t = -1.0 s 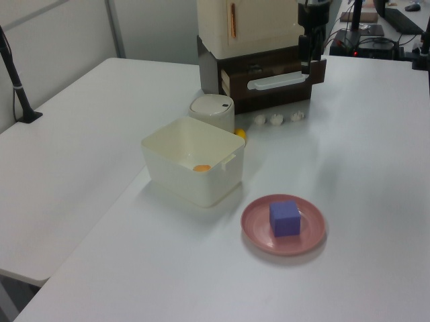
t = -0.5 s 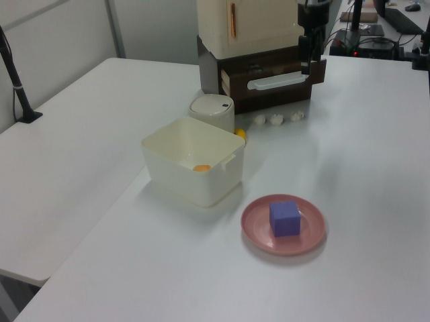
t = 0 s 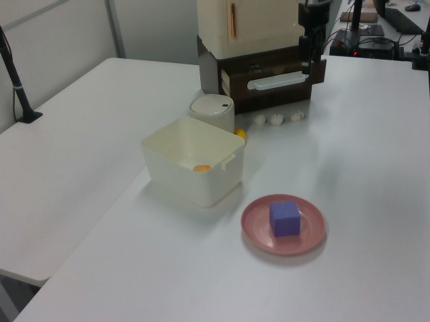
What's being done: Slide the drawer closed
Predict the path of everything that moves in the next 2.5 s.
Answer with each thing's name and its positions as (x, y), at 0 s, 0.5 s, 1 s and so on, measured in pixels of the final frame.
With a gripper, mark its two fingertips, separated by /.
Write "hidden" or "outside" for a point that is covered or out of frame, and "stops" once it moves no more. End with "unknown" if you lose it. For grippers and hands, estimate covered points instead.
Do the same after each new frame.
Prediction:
dark brown drawer with white handle: (269, 70) (269, 70) (269, 70) (265, 65) (259, 58) (259, 58)
gripper: (316, 61)/(307, 73) (313, 76)/(310, 77) (289, 101)/(289, 101) (274, 86)/(273, 86) (271, 75)/(270, 75) (293, 62)/(283, 68)

